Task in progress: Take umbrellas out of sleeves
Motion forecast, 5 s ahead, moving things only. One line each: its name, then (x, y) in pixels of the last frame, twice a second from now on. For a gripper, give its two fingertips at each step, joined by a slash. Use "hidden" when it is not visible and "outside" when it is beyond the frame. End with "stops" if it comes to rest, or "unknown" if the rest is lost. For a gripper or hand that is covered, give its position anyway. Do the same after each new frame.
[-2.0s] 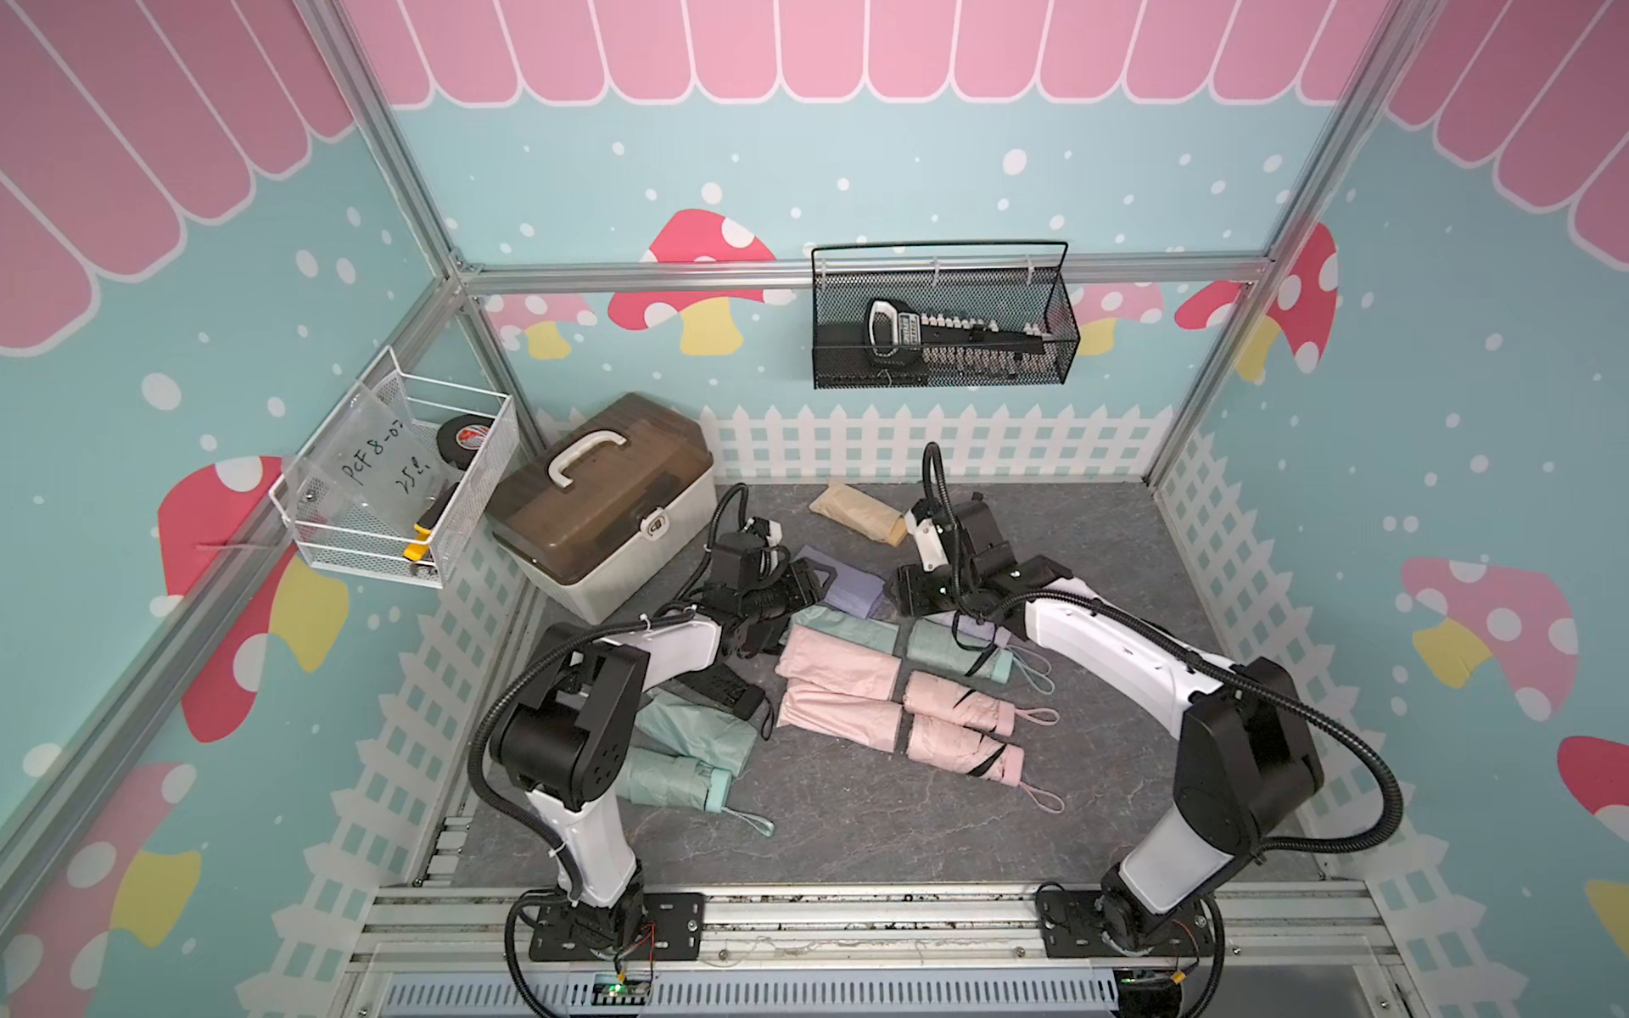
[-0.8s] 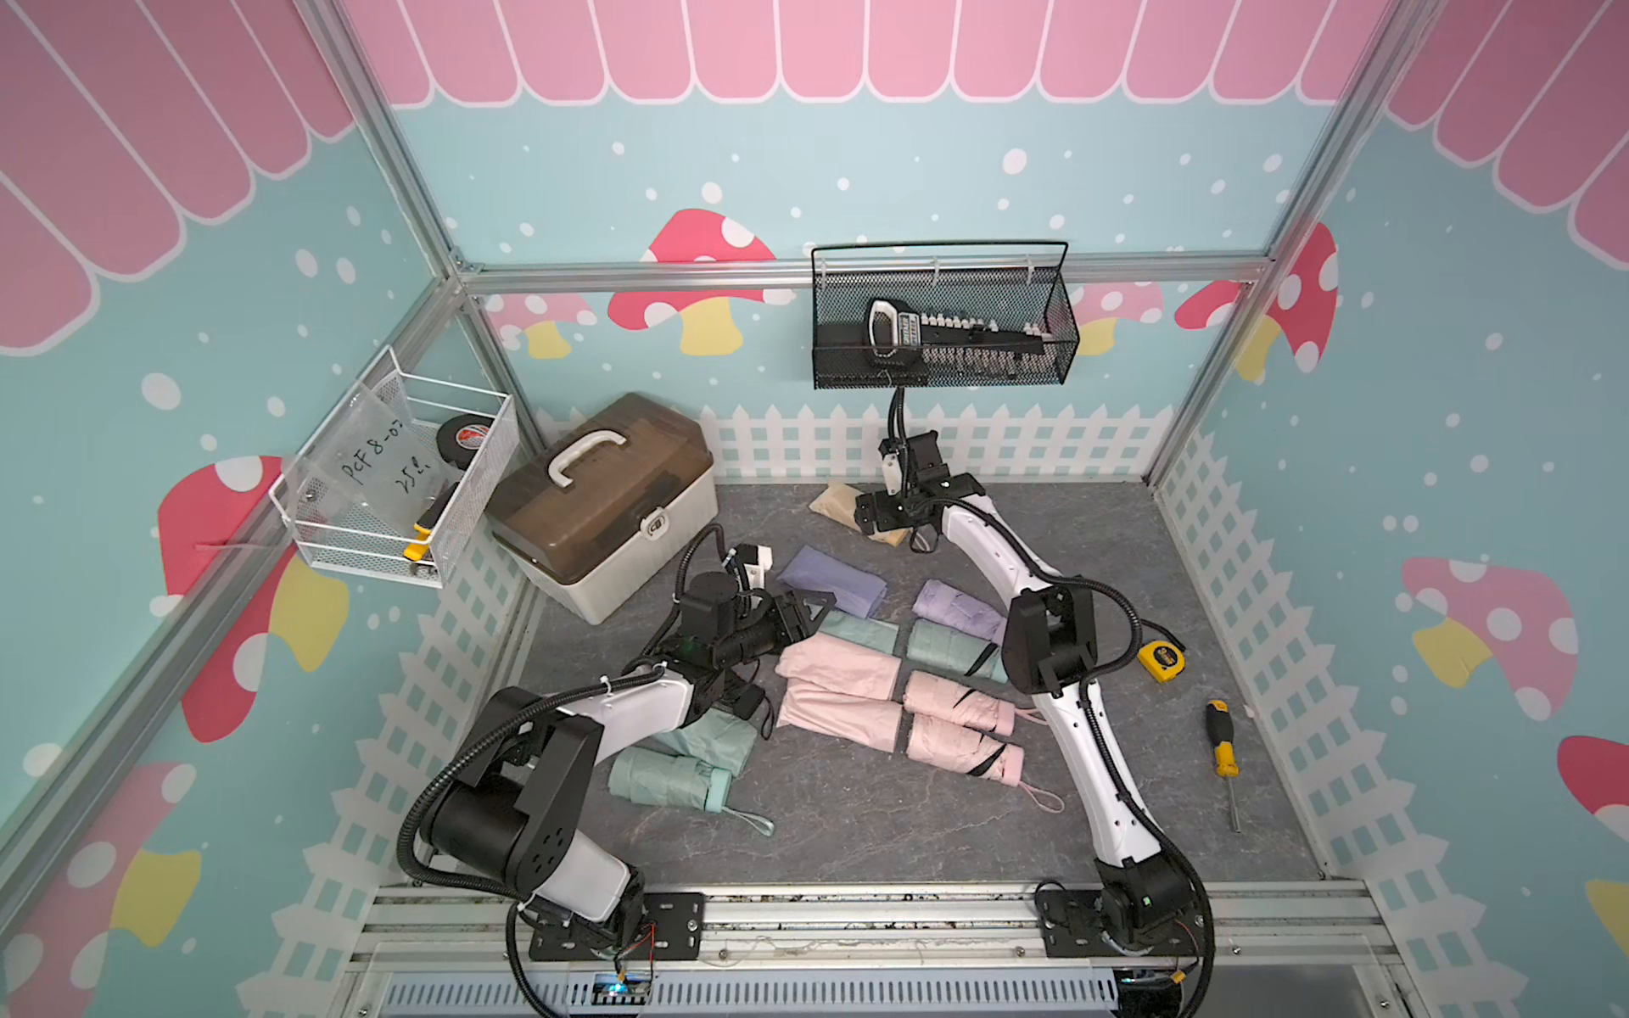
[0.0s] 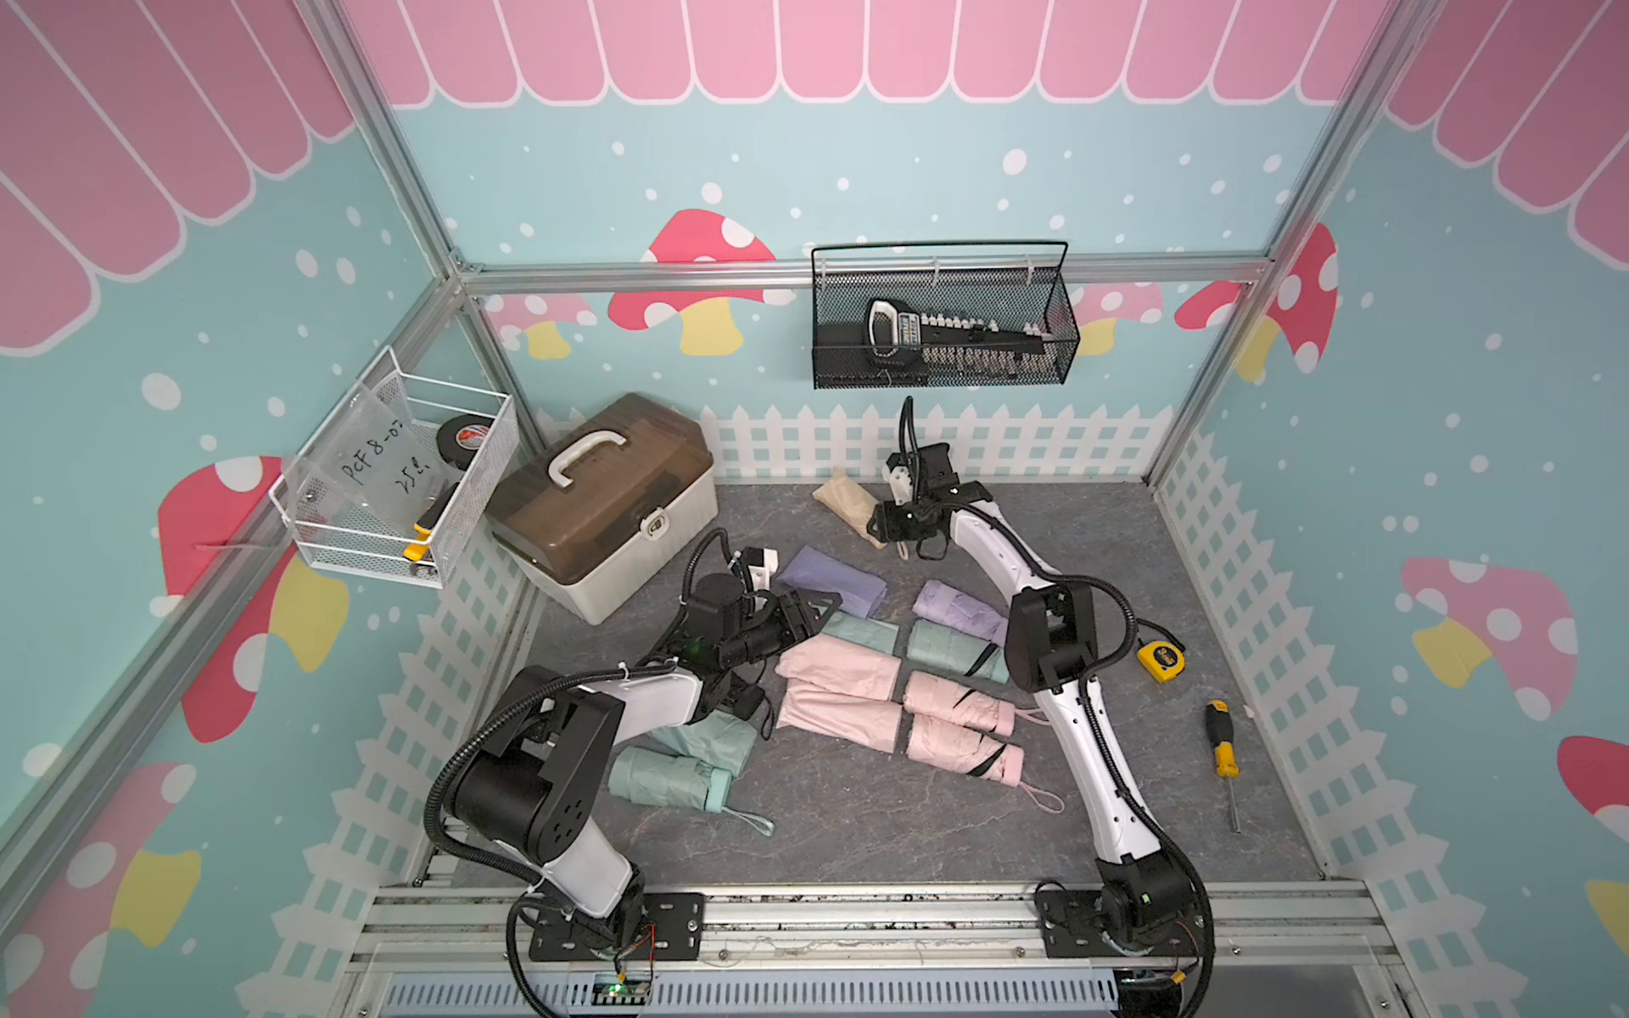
beige umbrella sleeve: (855, 512) (855, 519) (865, 529) (880, 596) (875, 723) (862, 754) (849, 785) stops
beige folded umbrella: (860, 514) (858, 522) (868, 531) (883, 598) (880, 726) (866, 757) (852, 787) stops
robot's left gripper: (820, 612)/(840, 600) (820, 612)/(840, 600) (815, 606)/(837, 596) (798, 619)/(824, 610) (781, 637)/(811, 630) (785, 677)/(817, 670) (786, 692)/(817, 686) (785, 709)/(816, 704) stops
robot's right gripper: (869, 526)/(890, 525) (868, 528)/(875, 527) (882, 548)/(889, 548) (912, 604)/(919, 604) (914, 780)/(921, 776) (888, 813)/(893, 810) (879, 803)/(903, 791) (918, 821)/(931, 811) (928, 853)/(940, 845) (925, 846)/(936, 840) (921, 832)/(930, 827)

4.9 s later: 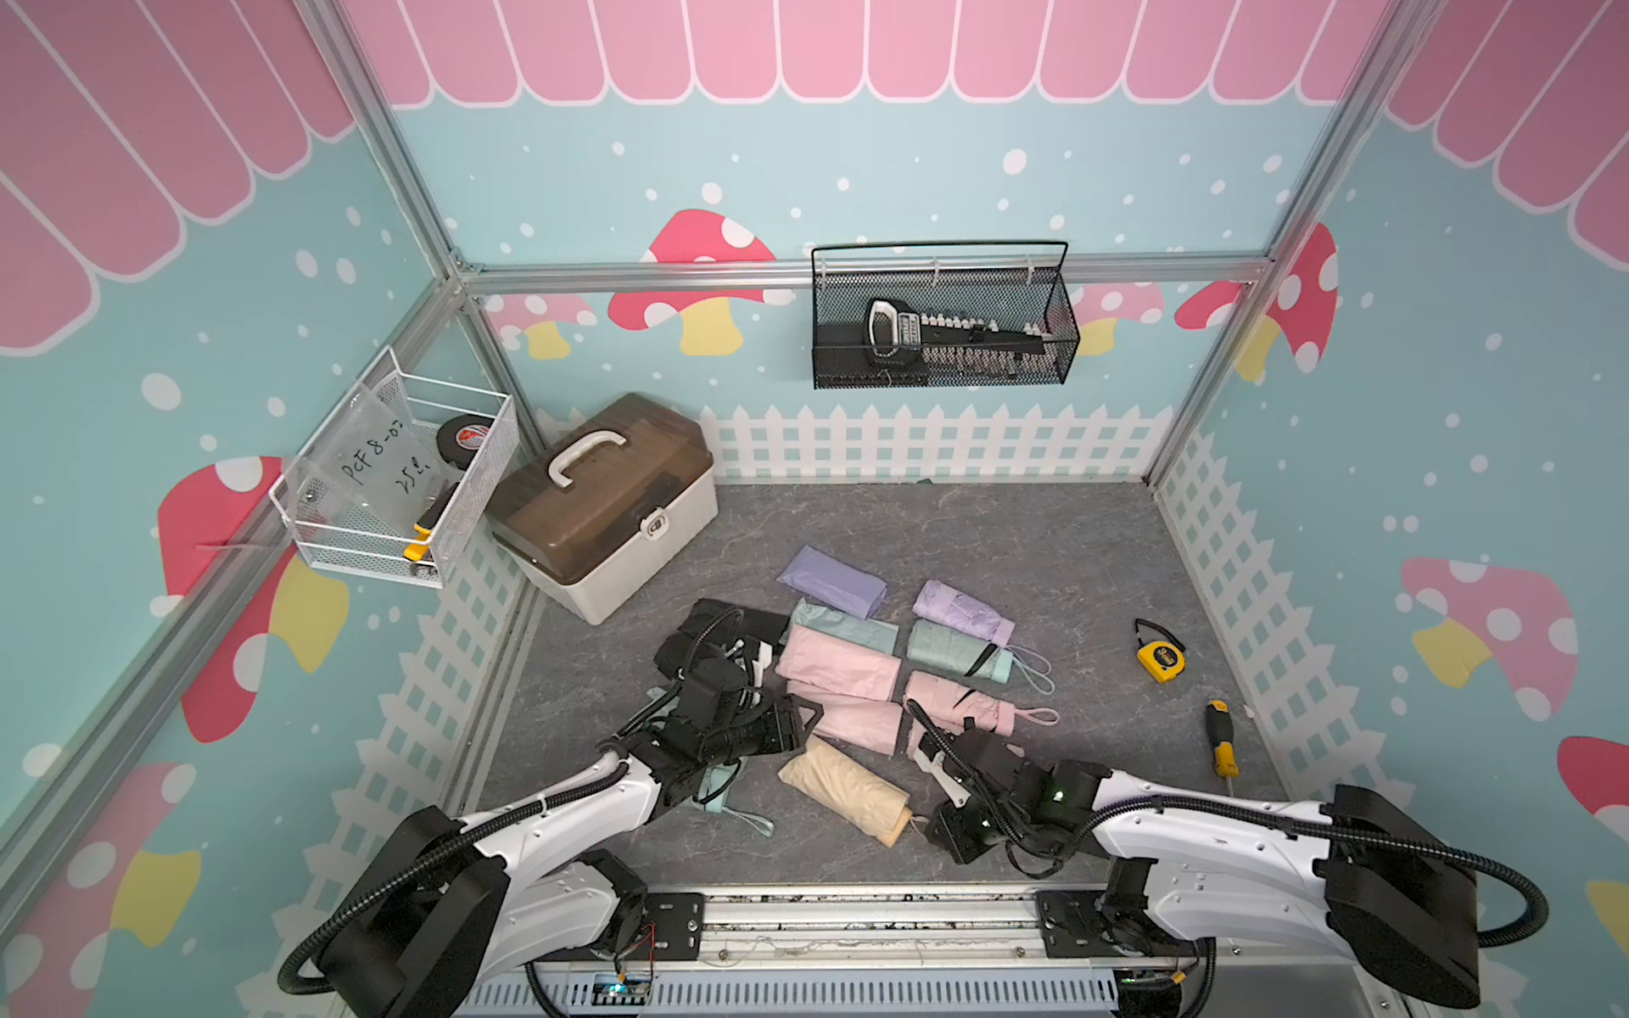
robot's left gripper: (789, 717)/(821, 712) (789, 719)/(821, 715) (790, 720)/(823, 715) (790, 720)/(823, 715) (790, 720)/(823, 715) (793, 720)/(826, 715) (791, 735)/(826, 731) (815, 741)/(825, 741) stops
robot's right gripper: (927, 836)/(935, 831) (922, 820)/(931, 814) (924, 820)/(937, 812) (902, 821)/(937, 796) (912, 822)/(958, 798) (928, 811)/(934, 809) (930, 805)/(932, 805) (935, 804)/(937, 804) (956, 796)/(958, 796) stops

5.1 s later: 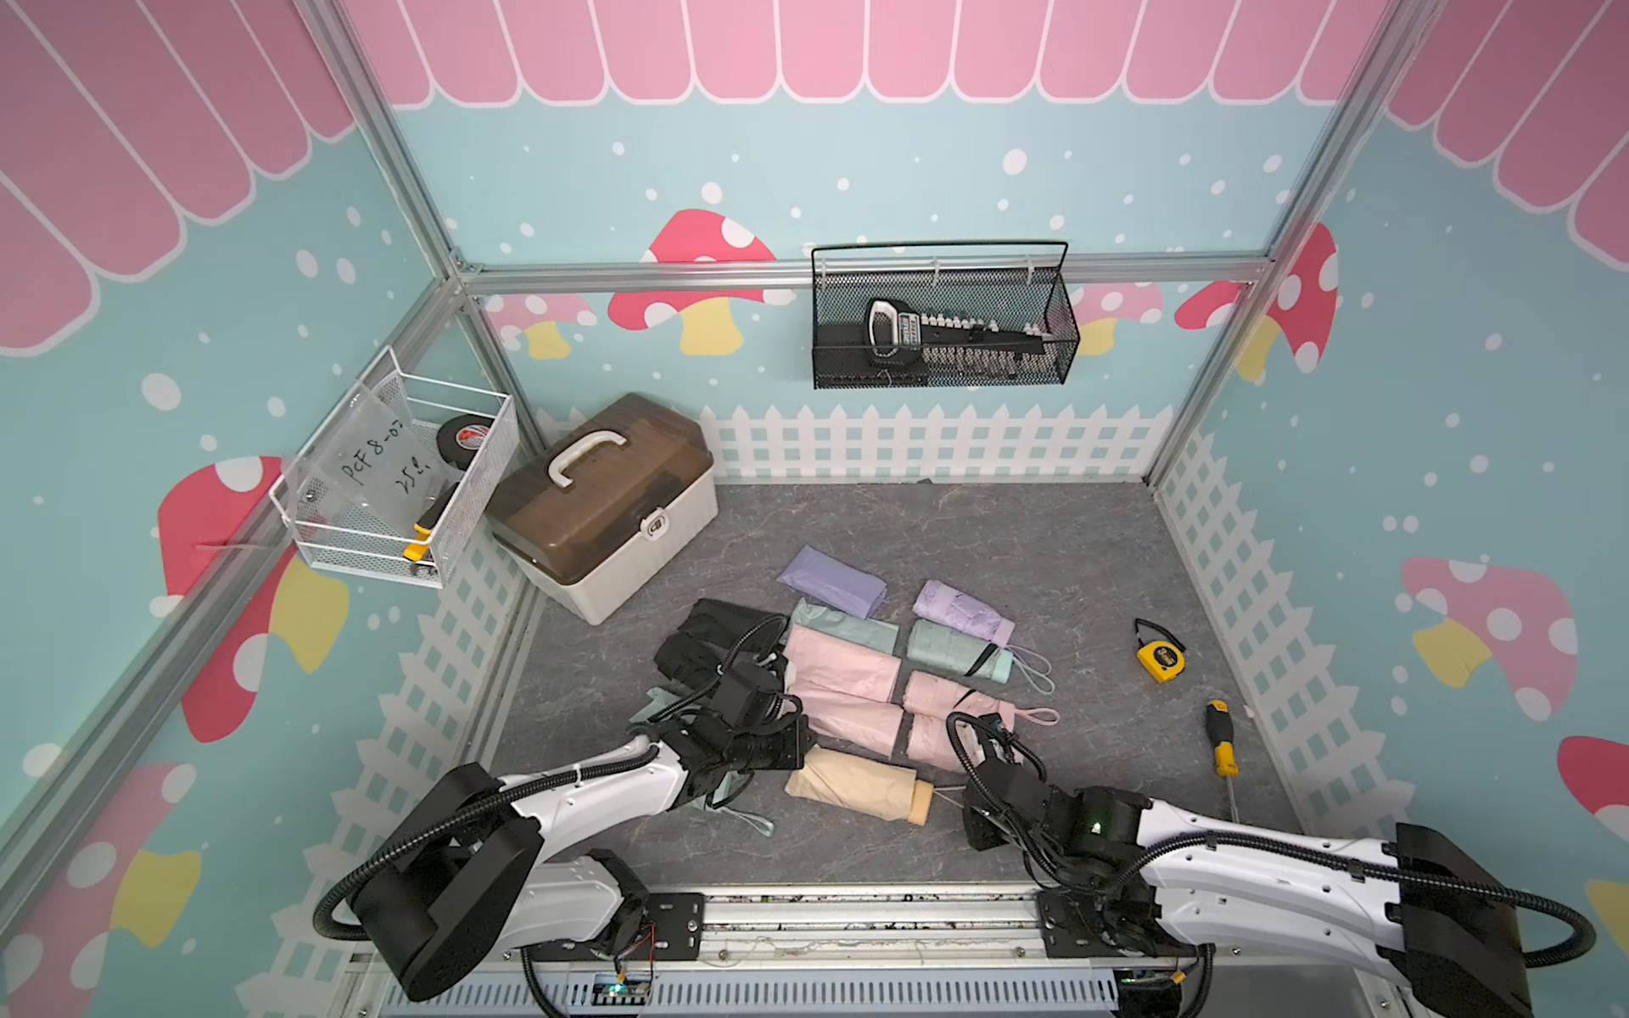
robot's left gripper: (812, 739)/(814, 739) (801, 734)/(828, 734) (812, 758)/(843, 759) (841, 765)/(845, 764) (833, 756)/(838, 757) (800, 749)/(803, 749) (786, 749)/(813, 751) (766, 740)/(823, 740) (756, 742)/(813, 738) (747, 757)/(801, 754) (750, 758)/(804, 756)
robot's right gripper: (965, 797)/(969, 796) (966, 800)/(975, 798) (939, 803)/(947, 800) (914, 800)/(922, 797) (930, 799)/(940, 795) (965, 794)/(976, 791) (950, 798)/(965, 791) (914, 810)/(966, 777) (903, 826)/(948, 785) (893, 849)/(928, 800) (884, 841)/(916, 793)

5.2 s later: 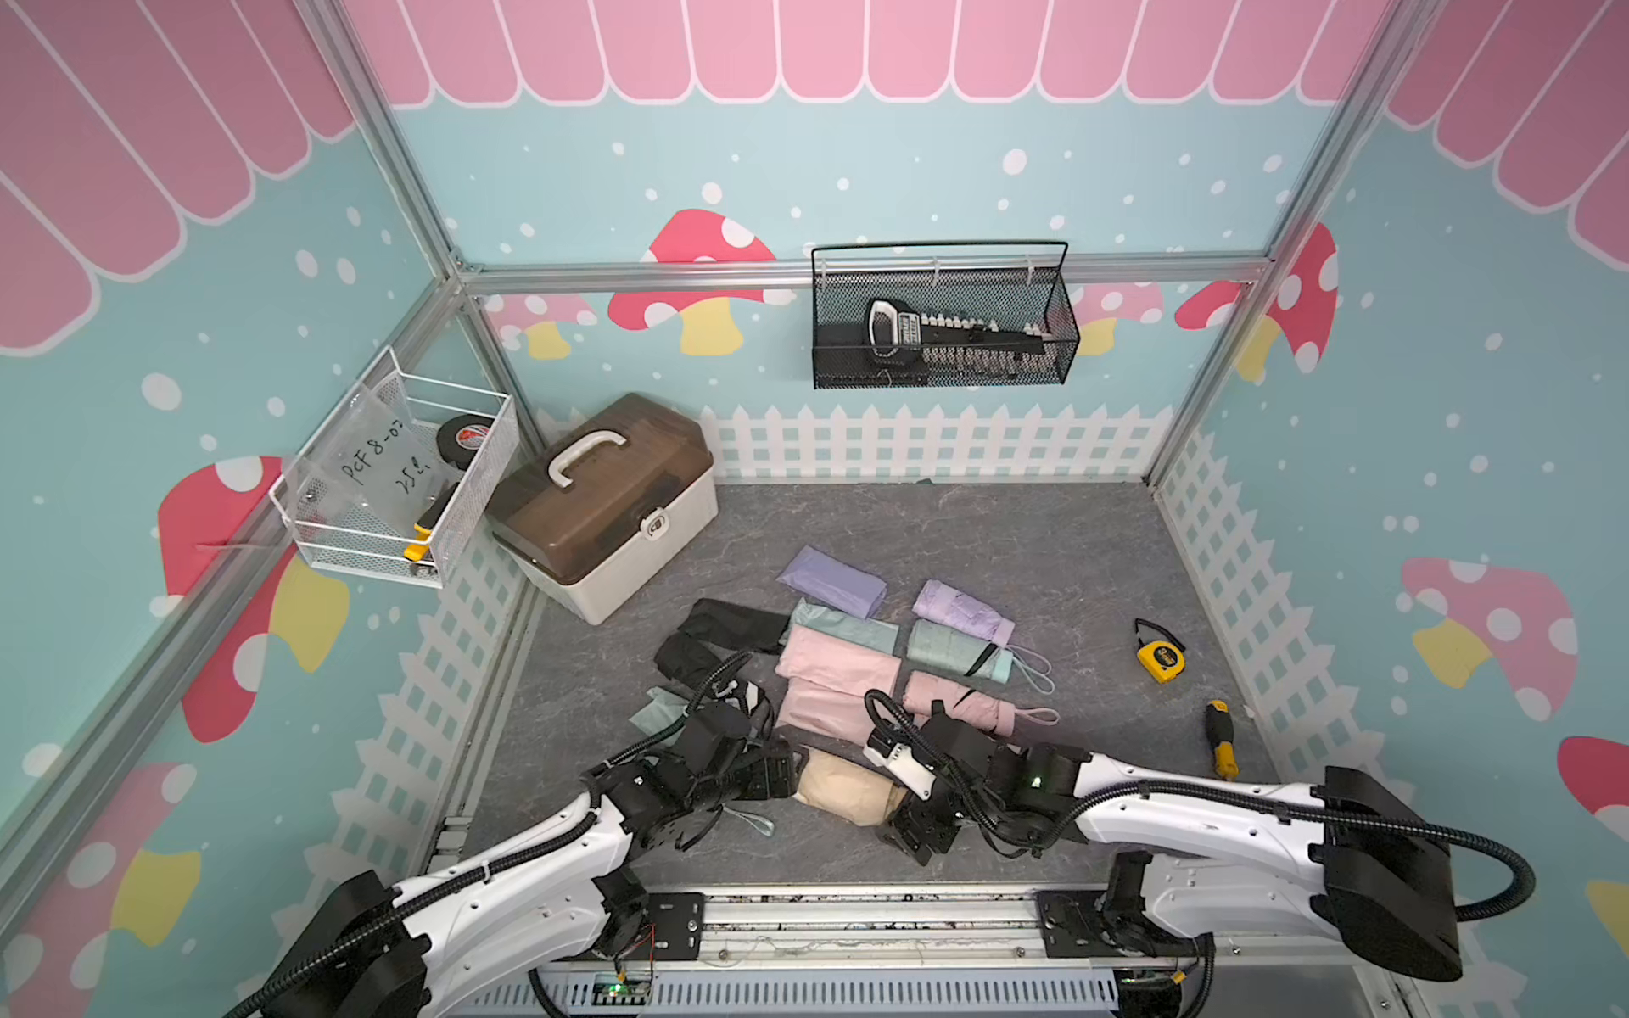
robot's left gripper: (751, 758)/(805, 756) (753, 753)/(807, 753) (755, 752)/(809, 752) (759, 748)/(814, 748) (758, 747)/(812, 746) (749, 738)/(804, 736) (784, 741)/(805, 740) (801, 741)/(803, 741) (800, 737)/(802, 737) (789, 728)/(791, 728) (786, 729)/(824, 728)
robot's right gripper: (878, 835)/(910, 785) (878, 848)/(903, 803) (876, 833)/(894, 804) (874, 834)/(898, 797) (870, 825)/(889, 795) (880, 848)/(898, 817) (881, 850)/(898, 820) (882, 848)/(900, 819) (890, 836)/(909, 807) (895, 840)/(915, 812) (893, 852)/(911, 823)

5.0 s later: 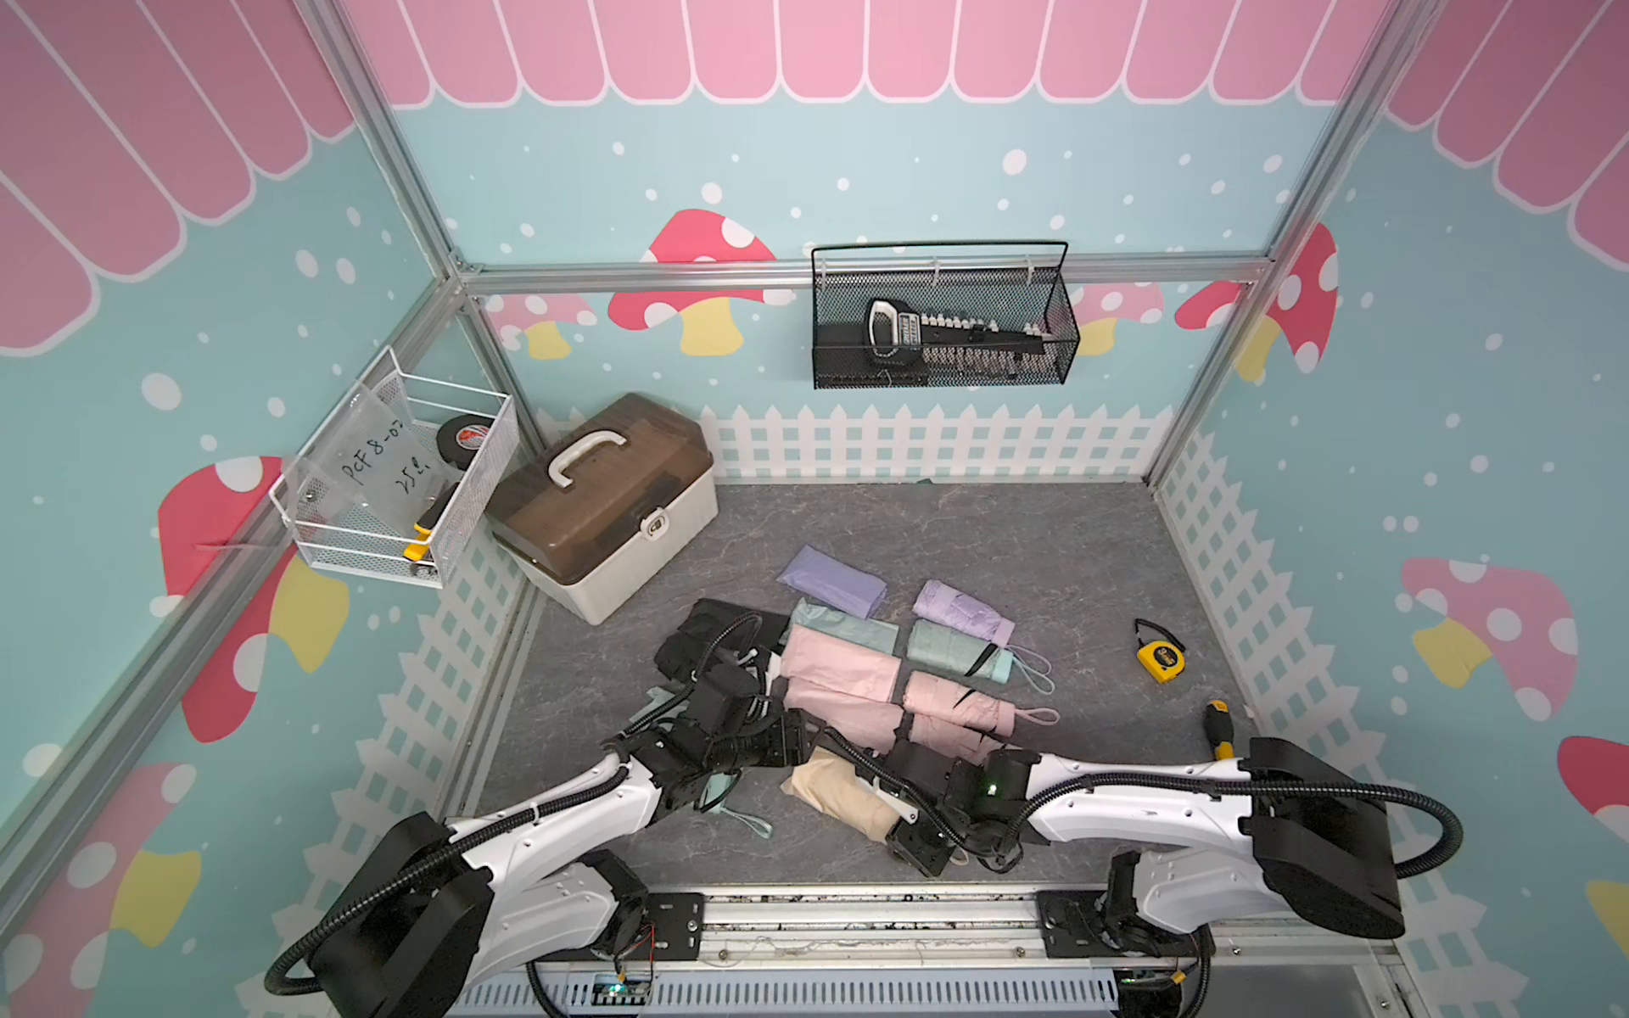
robot's left gripper: (786, 729)/(824, 728) (802, 754)/(827, 751) (809, 743)/(811, 743) (799, 742)/(800, 742) (795, 739)/(796, 739) stops
robot's right gripper: (893, 852)/(911, 823) (887, 845)/(906, 816) (885, 843)/(905, 814) (890, 842)/(909, 813) (897, 846)/(917, 818) (915, 852)/(935, 824) (924, 849)/(956, 809) (890, 833)/(920, 789) (878, 825)/(910, 775) (881, 816)/(897, 791) (917, 836)/(933, 811)

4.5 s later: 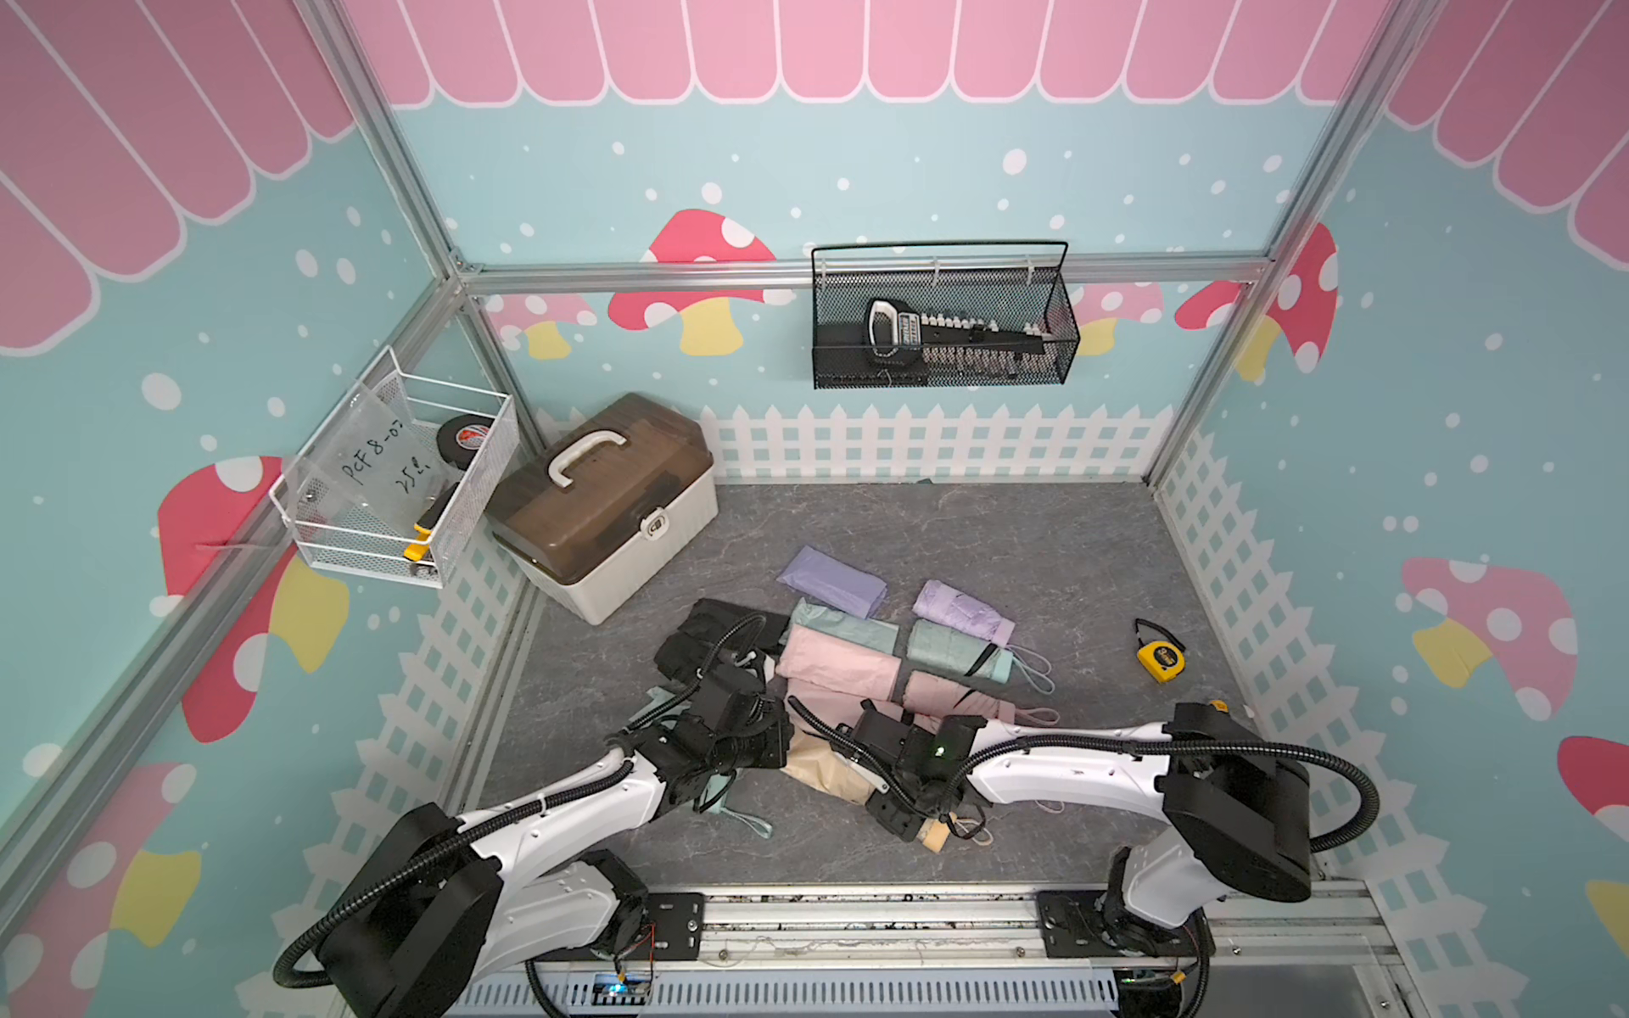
beige folded umbrella: (896, 809) (910, 810) (923, 811) (936, 813) (947, 813) stops
robot's left gripper: (790, 731)/(792, 731) (790, 728)/(792, 728) (790, 725)/(793, 725) (791, 725)/(793, 725) (791, 725)/(793, 725) (788, 724)/(803, 724) (793, 718)/(815, 717) (770, 696)/(806, 695) (749, 671)/(804, 671) (677, 639)/(733, 621) (627, 625)/(685, 595)
robot's right gripper: (881, 816)/(897, 791) (917, 836)/(933, 811) (921, 829)/(938, 803) (927, 825)/(944, 799) (937, 823)/(962, 789) (931, 817)/(960, 778) (950, 740)/(992, 713) (999, 692)/(1051, 677) (1033, 664)/(1111, 655) (1052, 675)/(1129, 674) (1085, 652)/(1159, 664)

